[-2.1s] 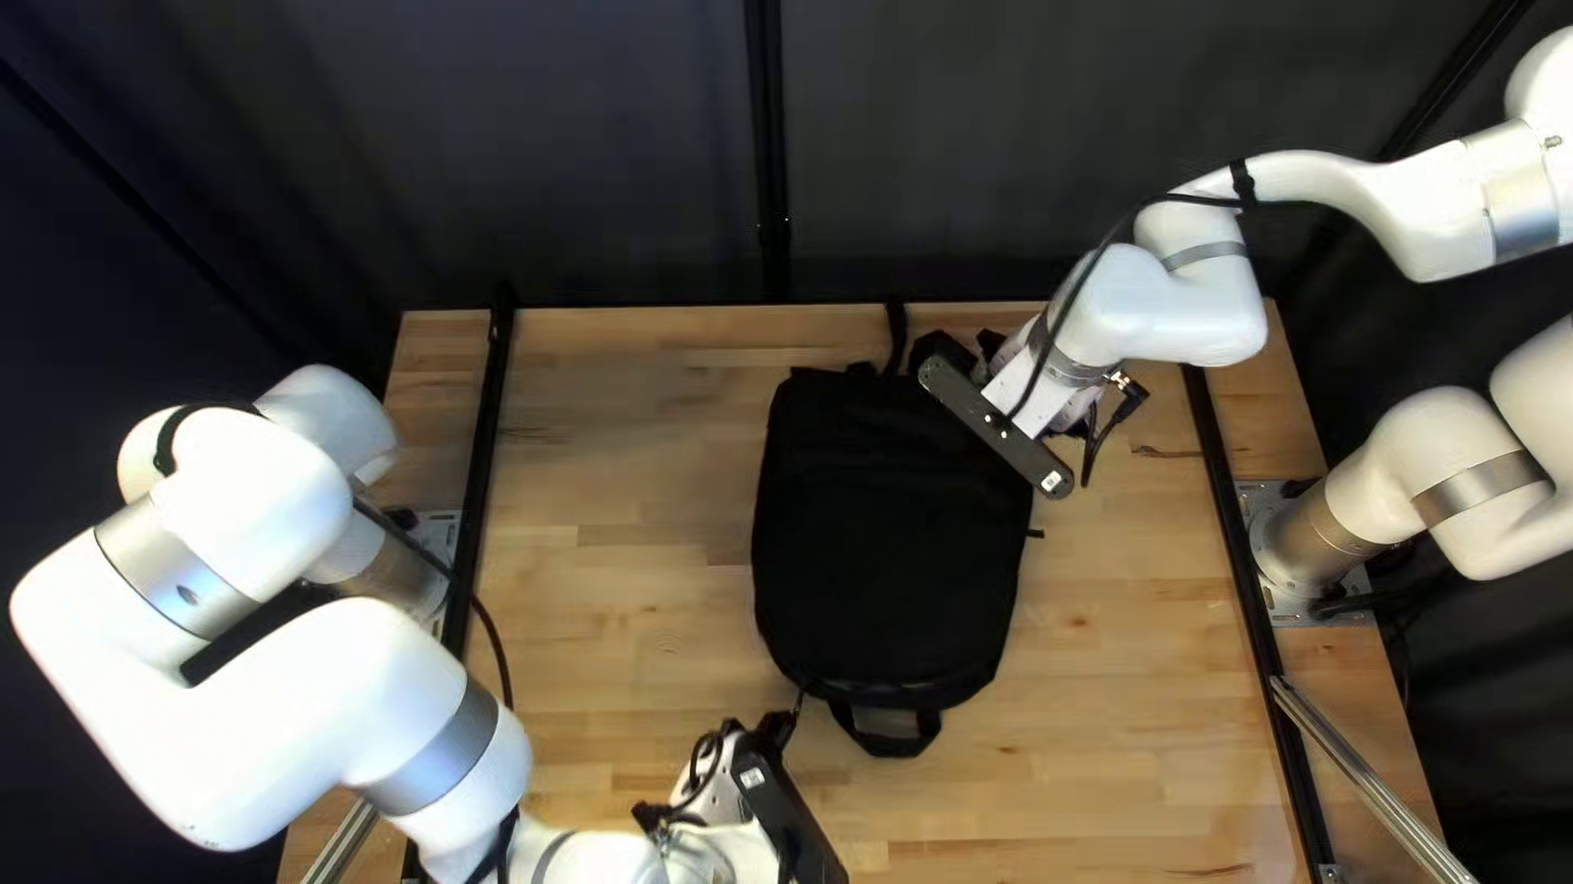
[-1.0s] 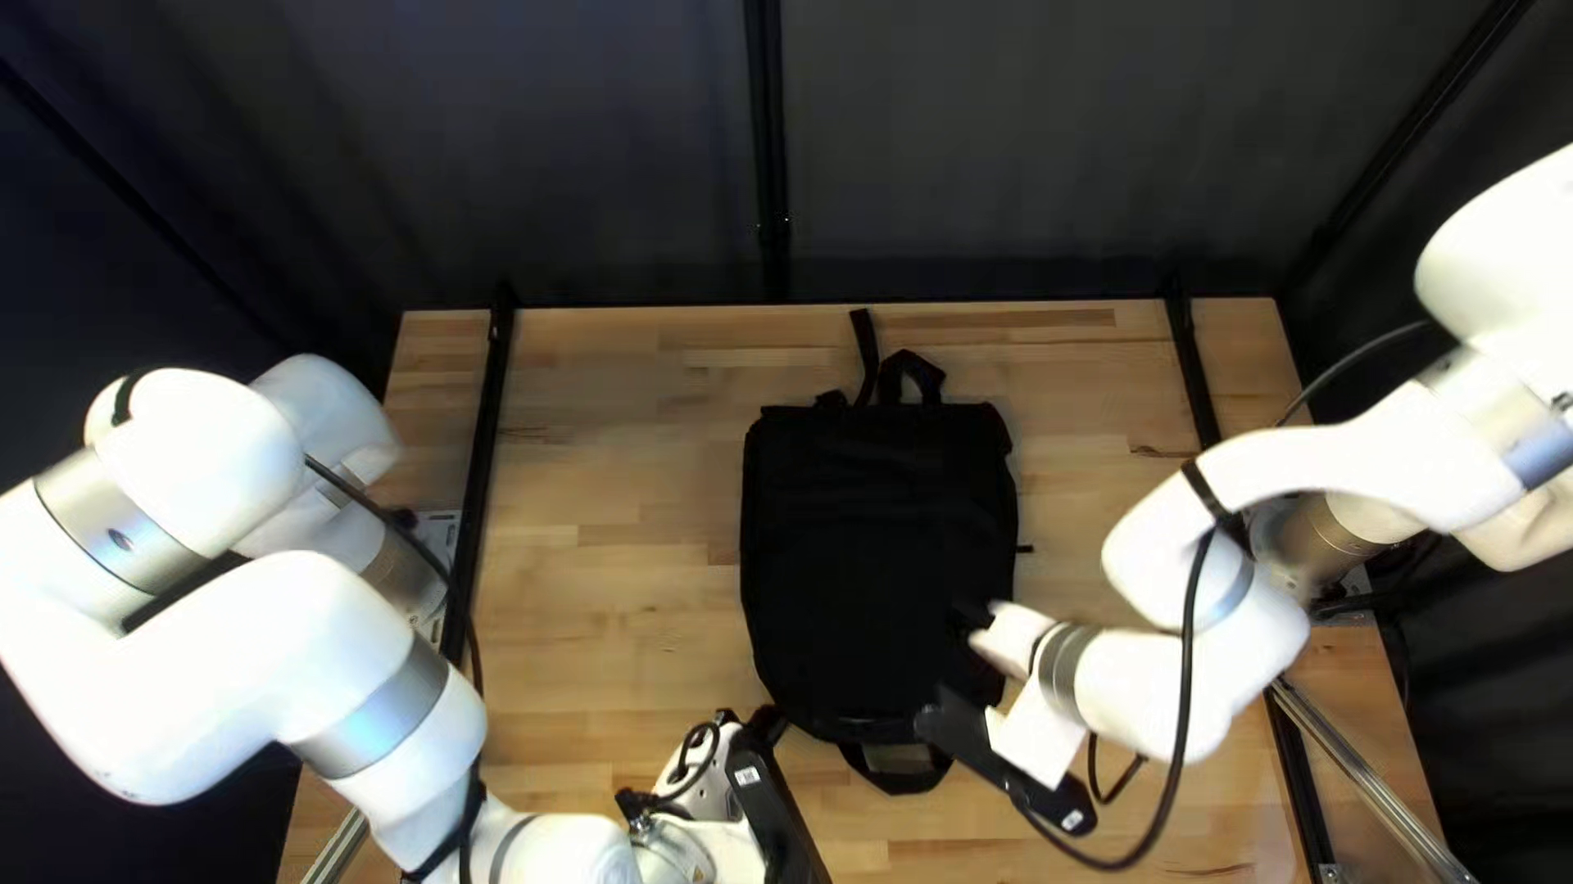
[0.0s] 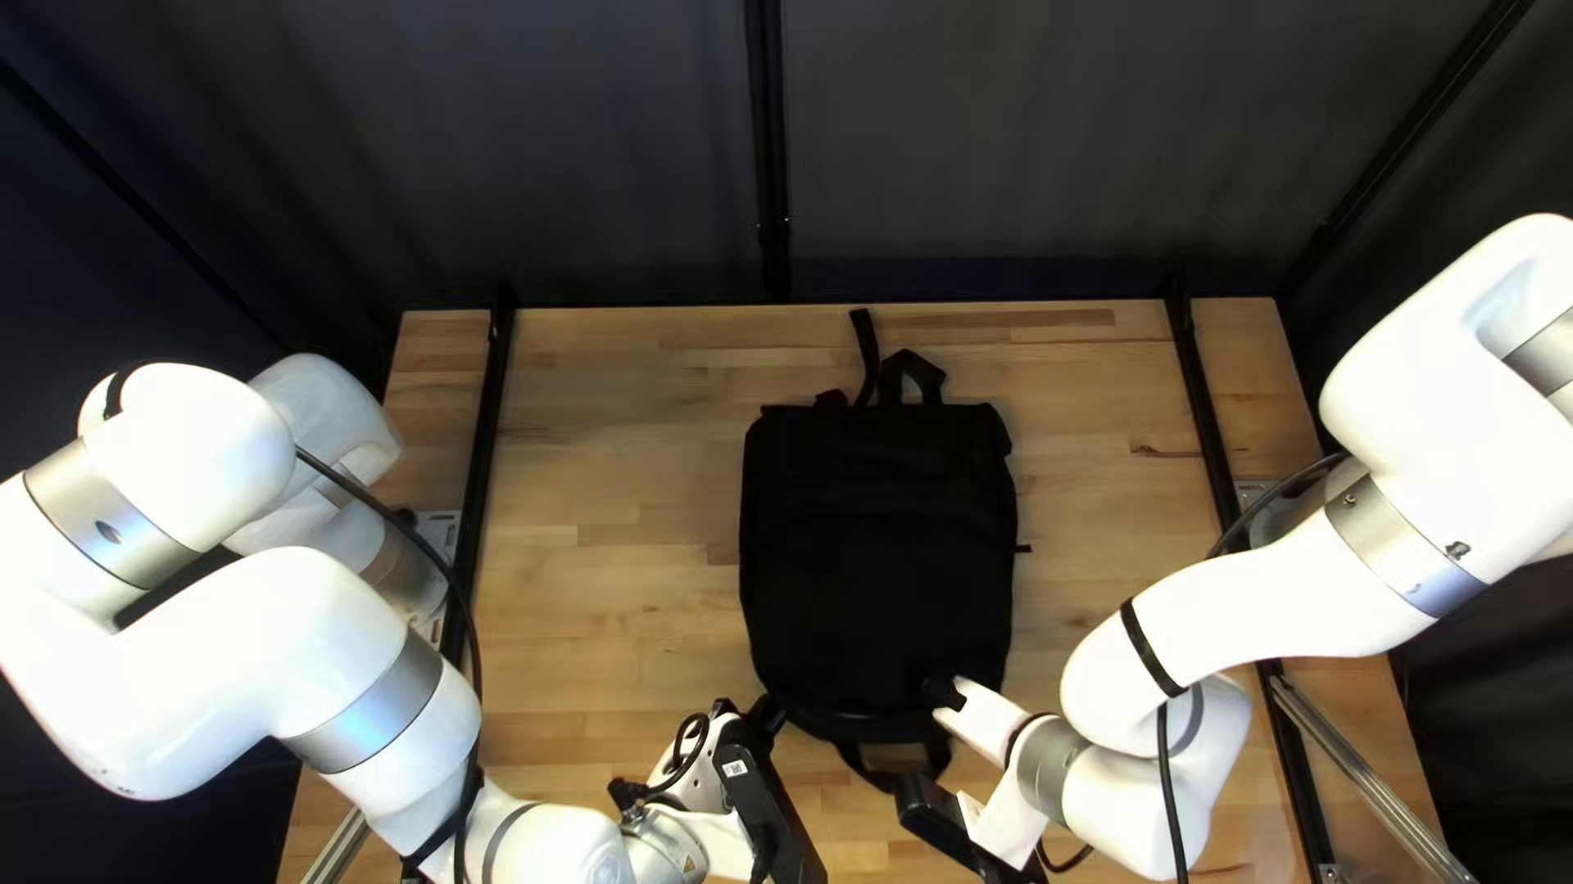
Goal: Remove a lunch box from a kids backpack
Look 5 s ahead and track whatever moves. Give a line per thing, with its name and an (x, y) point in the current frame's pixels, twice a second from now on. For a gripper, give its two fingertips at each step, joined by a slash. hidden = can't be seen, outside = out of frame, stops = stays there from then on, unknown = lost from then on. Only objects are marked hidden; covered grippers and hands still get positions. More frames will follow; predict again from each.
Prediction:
black backpack: (877, 570) (879, 566) (891, 567) (909, 569) (923, 567) (944, 562) (958, 554) stops
robot's left gripper: (772, 701)/(772, 701) (764, 692)/(764, 692) (748, 670)/(748, 670) (771, 630)/(771, 630) (785, 584)/(785, 584) (795, 538)/(795, 538) (805, 509)/(805, 509) (760, 467)/(809, 528) (697, 568)/(748, 641) (652, 695)/(702, 780) (652, 699)/(701, 784)
robot's right gripper: (932, 696)/(932, 696) (942, 690)/(942, 690) (982, 691)/(982, 691) (1010, 689)/(1010, 689) (1014, 690)/(1014, 690) (1015, 691)/(1015, 691) (1021, 688)/(1021, 688) (1017, 681)/(1017, 681) (1037, 696)/(971, 650) (1049, 688)/(982, 641) (1011, 653)/(1011, 653)

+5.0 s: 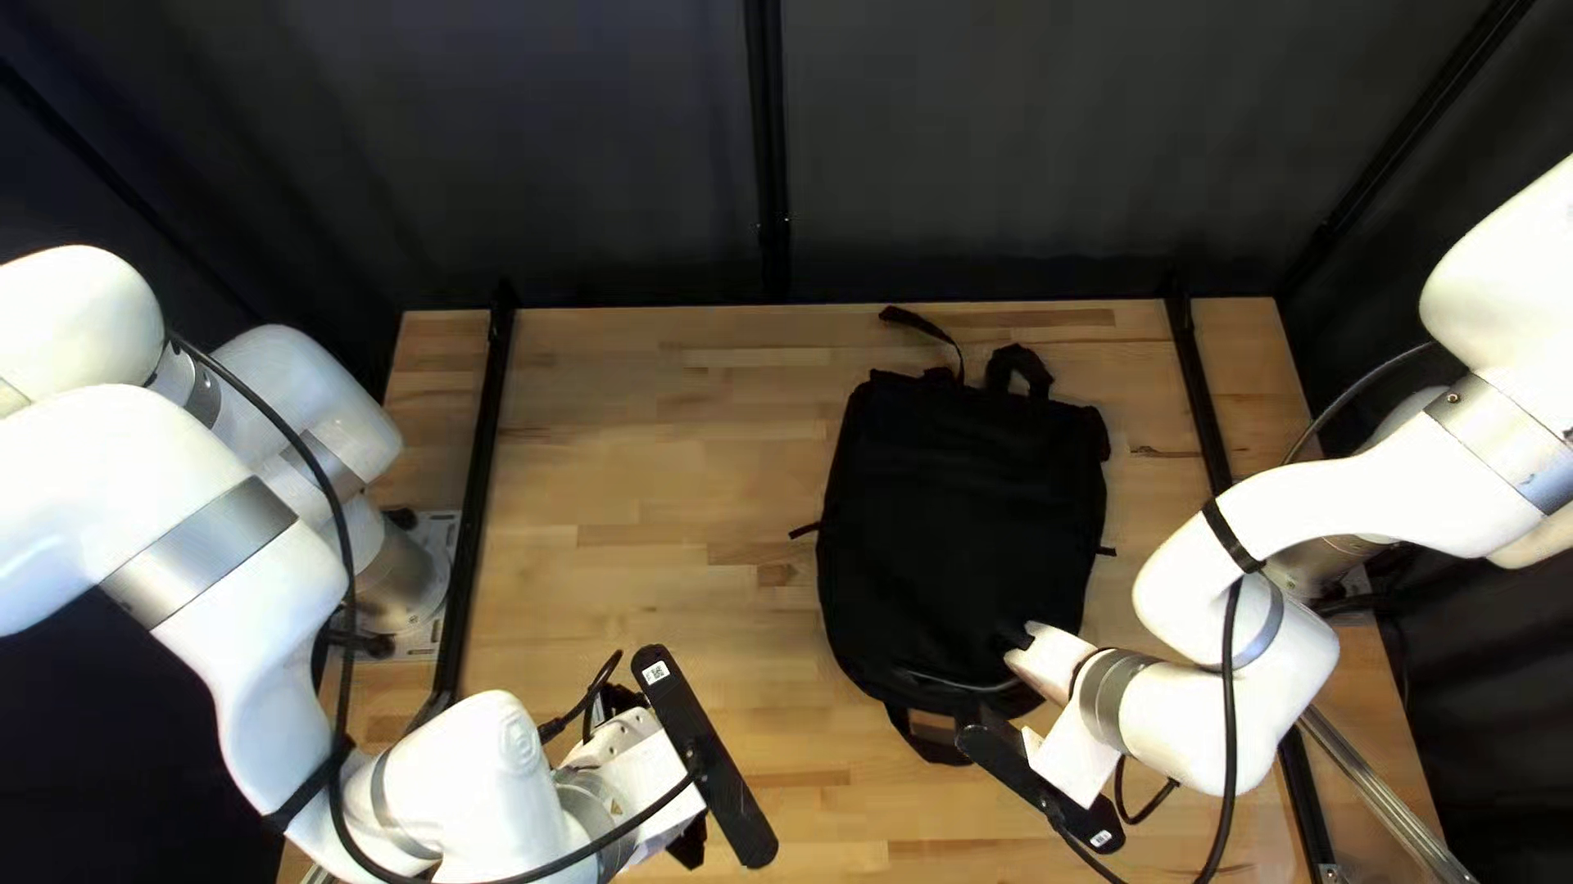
black backpack: (959, 545) (959, 545) (959, 545) (958, 544) (955, 540) (952, 536) (949, 533) (949, 533) (949, 533) (949, 526) (949, 513)
robot's right gripper: (1011, 653)/(1011, 653) (1048, 682)/(983, 632) (1083, 677)/(1019, 626) (1040, 624)/(1026, 612) (1032, 611)/(1032, 611) (1040, 594)/(1021, 577) (1048, 606)/(997, 562) (1007, 573)/(1007, 572) (994, 522)/(994, 522) (1001, 469)/(1001, 469) (1002, 438)/(1002, 438)

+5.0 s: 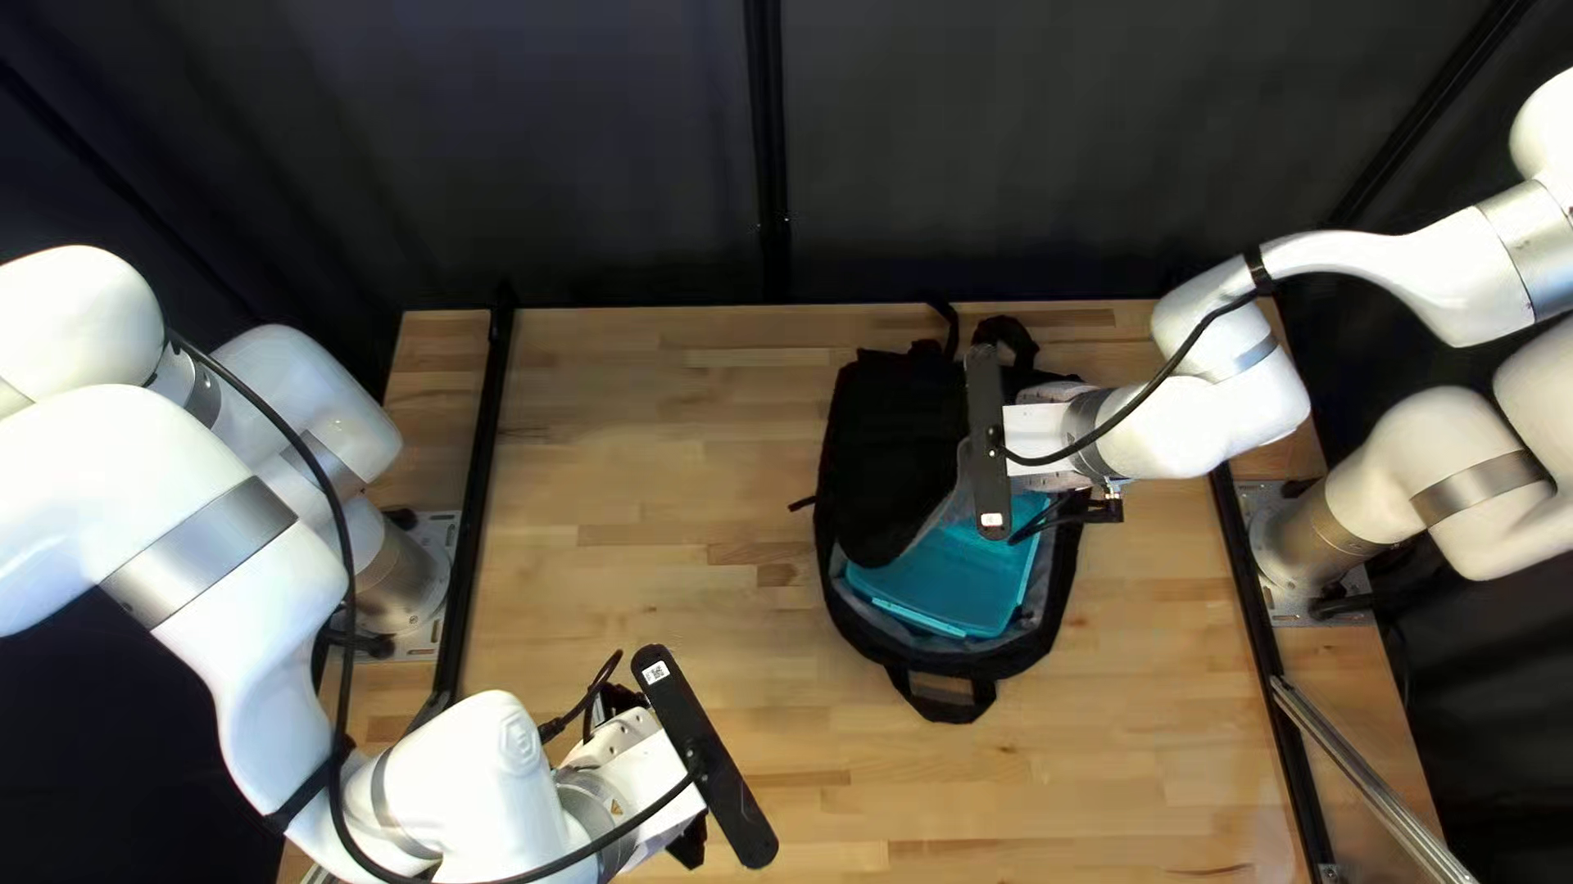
black backpack: (949, 513) (948, 511) (932, 495) (916, 472) (924, 462) stops
teal lunch box: (946, 557) (946, 555) (935, 534) (922, 503) (929, 491) stops
robot's left gripper: (652, 699)/(701, 784) (652, 699)/(701, 784) (652, 699)/(701, 784) (652, 699)/(701, 784) (652, 699)/(701, 784) (652, 699)/(701, 784) (652, 700)/(702, 786) (763, 602)/(807, 686) (809, 555)/(848, 635) (863, 565)/(874, 645) (889, 503)/(893, 578)
robot's right gripper: (1002, 438)/(1002, 438) (1002, 437)/(1002, 437) (967, 384)/(967, 384) (978, 358)/(978, 358) (993, 347)/(993, 347) stops

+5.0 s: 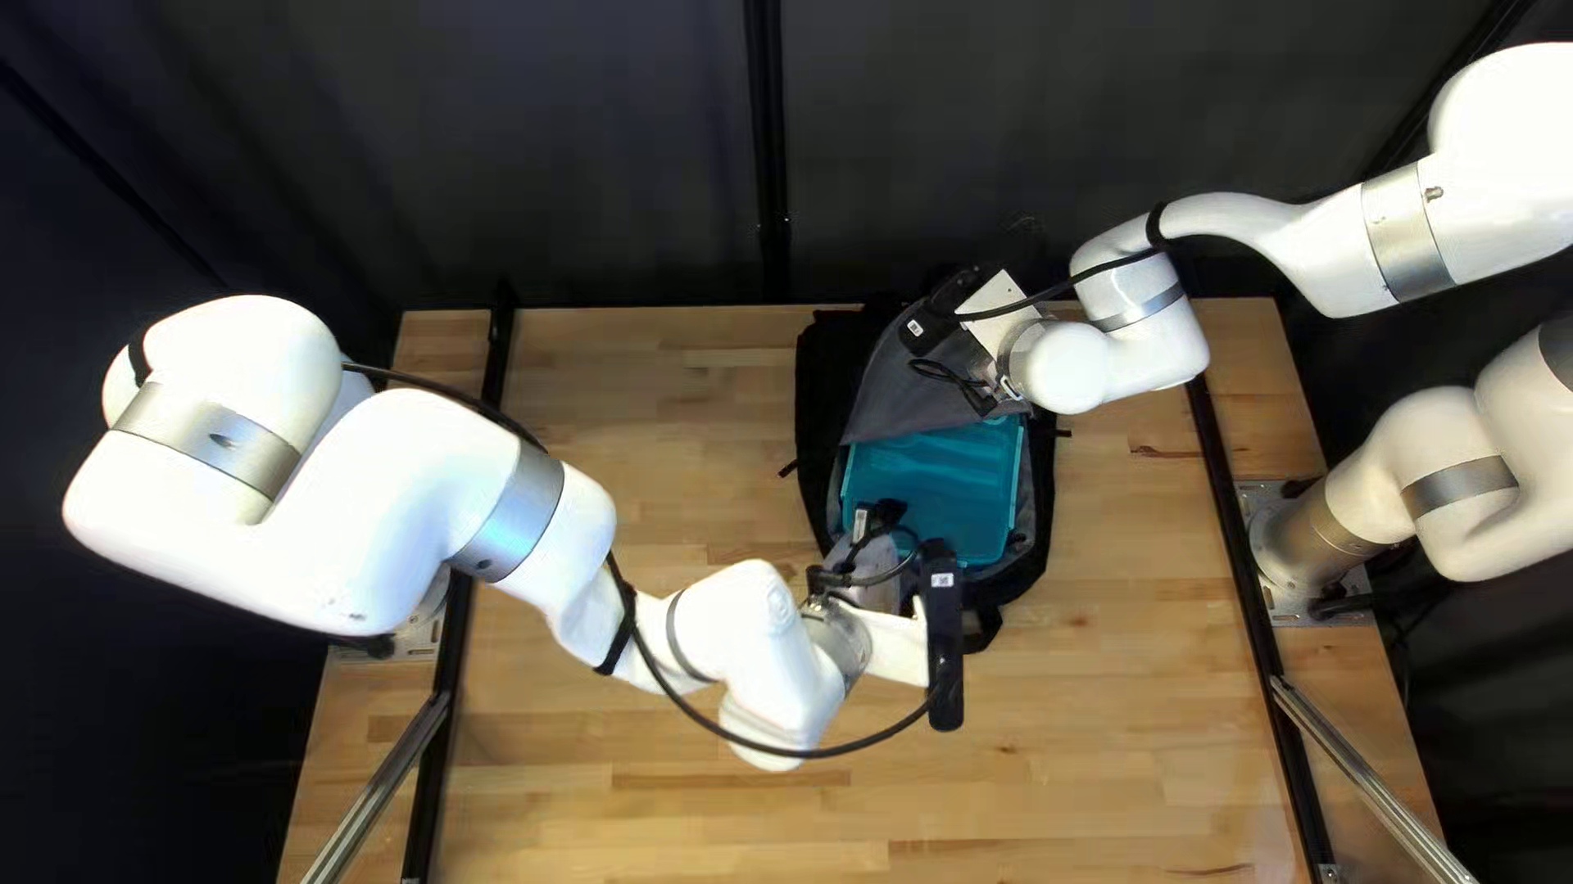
robot's left gripper: (887, 505)/(892, 580) (904, 488)/(907, 562) (899, 506)/(902, 580) (900, 515)/(901, 588) (909, 514)/(906, 583) (921, 524)/(914, 587) (923, 513)/(916, 575) (926, 507)/(919, 568) (927, 508)/(920, 569) (928, 499)/(921, 559) (929, 496)/(921, 555)

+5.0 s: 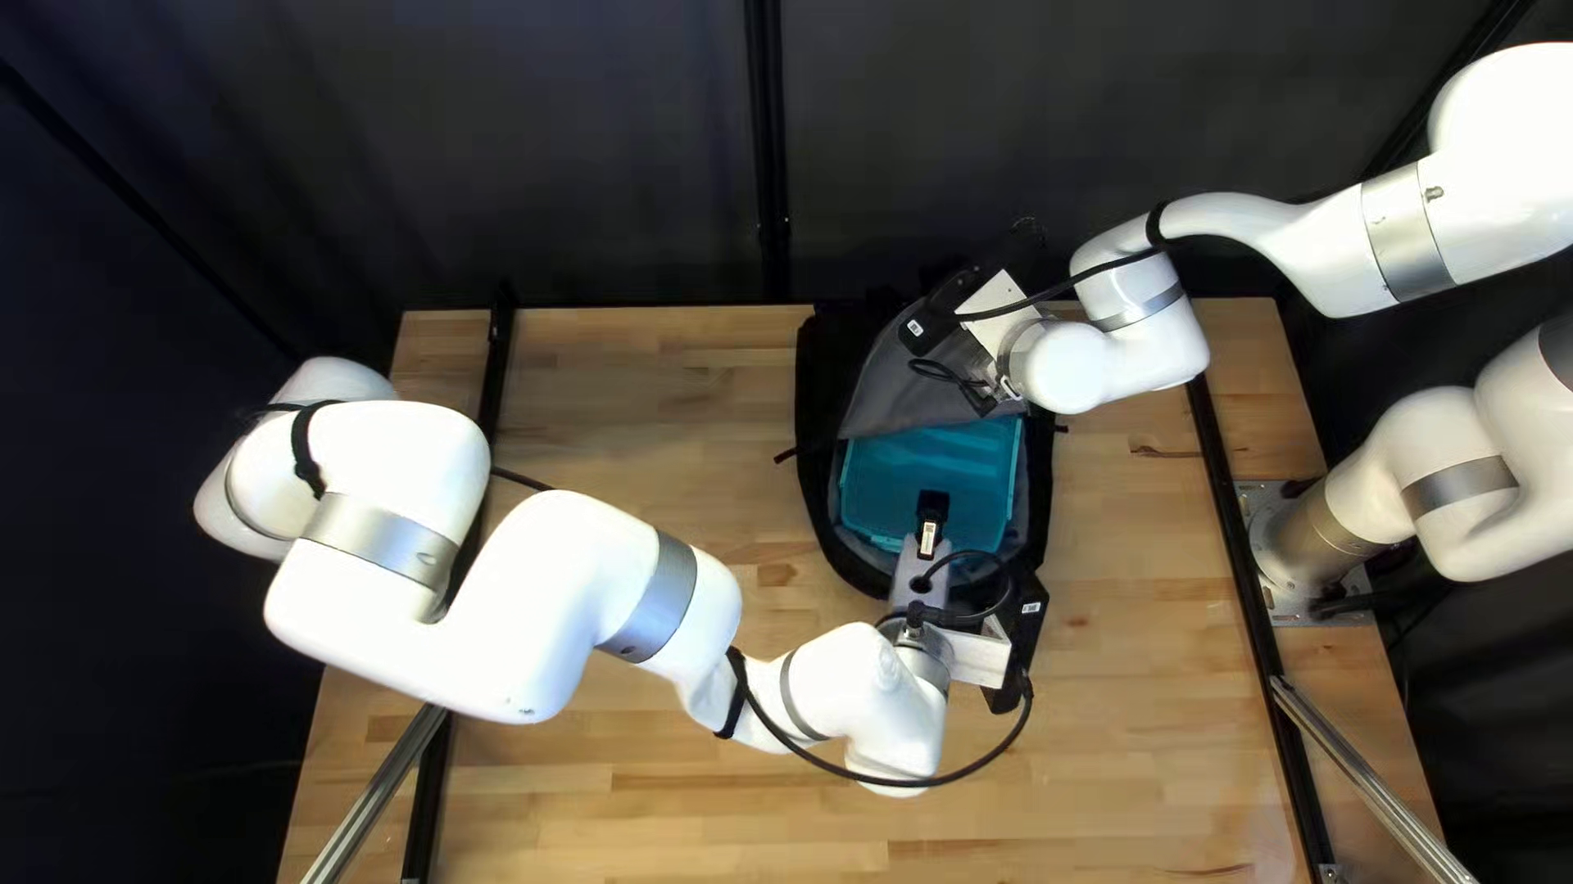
teal lunch box: (929, 484) (929, 482) (929, 479) (919, 484) (905, 493) (891, 506) (880, 520) stops
robot's left gripper: (929, 496)/(921, 555) (933, 506)/(924, 564) (928, 522)/(928, 522) (920, 538)/(920, 538) (898, 533)/(898, 533) (889, 525)/(889, 525) (855, 545)/(855, 545) (841, 559)/(825, 632) (825, 558)/(808, 628) (818, 591)/(806, 651) (835, 595)/(828, 648)

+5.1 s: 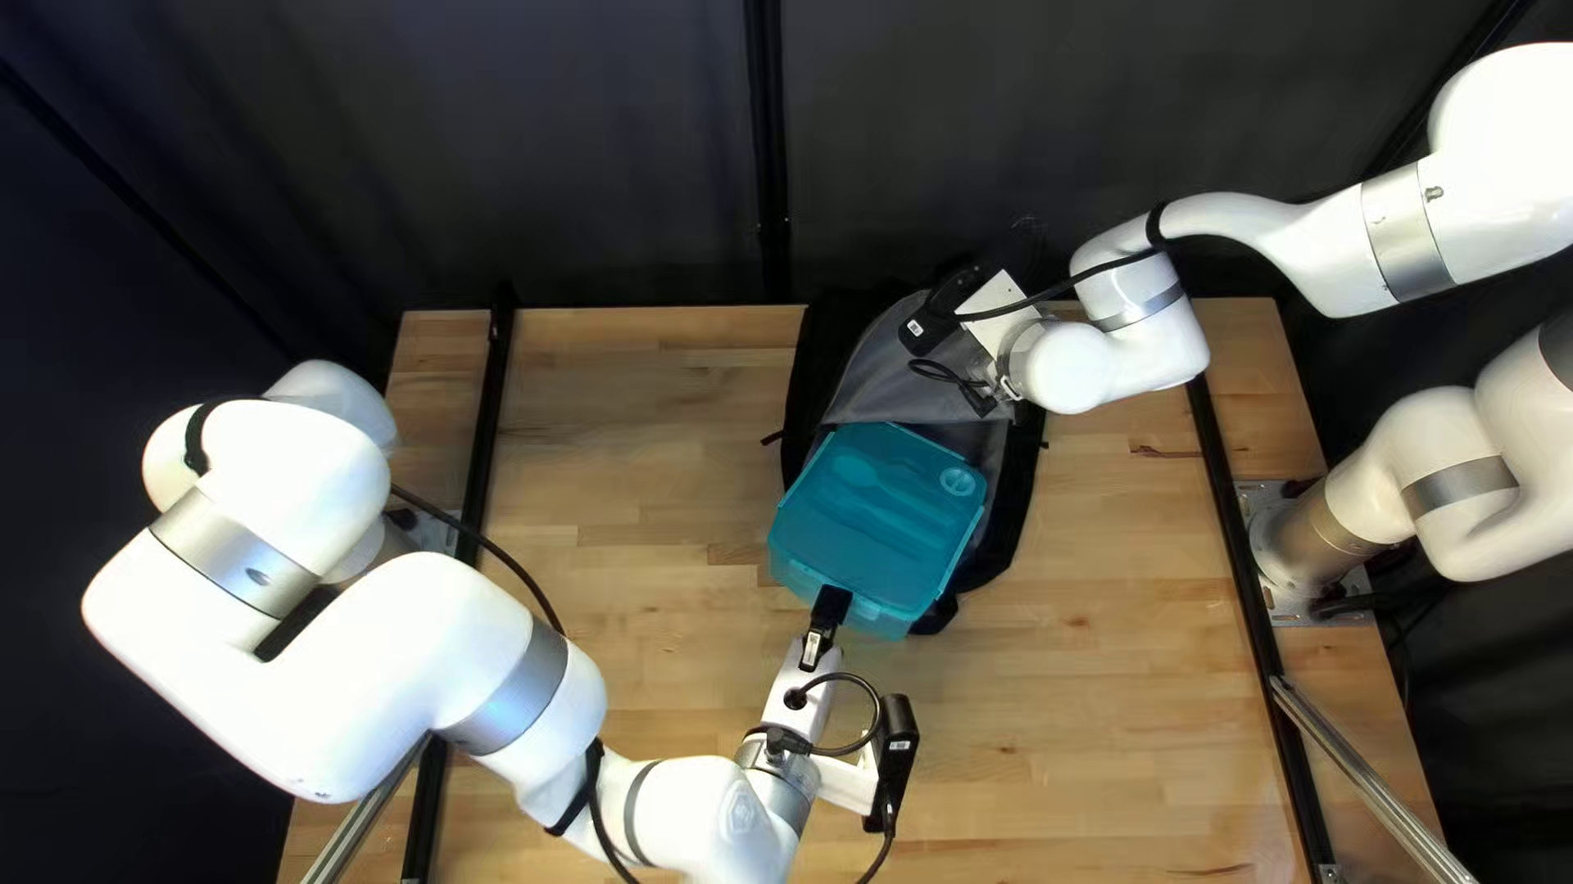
teal lunch box: (877, 528) (877, 528) (865, 533) (808, 521) (729, 547) (684, 613) (669, 653) stops
robot's left gripper: (832, 593)/(826, 647) (839, 588)/(839, 588) (834, 593)/(834, 593) (776, 580)/(776, 580) (715, 566)/(715, 566) (650, 560)/(650, 560) (625, 559)/(626, 602) (602, 525)/(601, 612) (527, 445)/(531, 557) (495, 432)/(502, 550) (495, 432)/(502, 550)
robot's right gripper: (993, 347)/(993, 347) (993, 347)/(993, 347) (993, 347)/(993, 347) (993, 347)/(993, 347) (993, 347)/(993, 347) (993, 347)/(993, 347) (993, 347)/(993, 347) (993, 347)/(993, 347) (993, 347)/(993, 347) (972, 368)/(1018, 327) (967, 373)/(1024, 322)

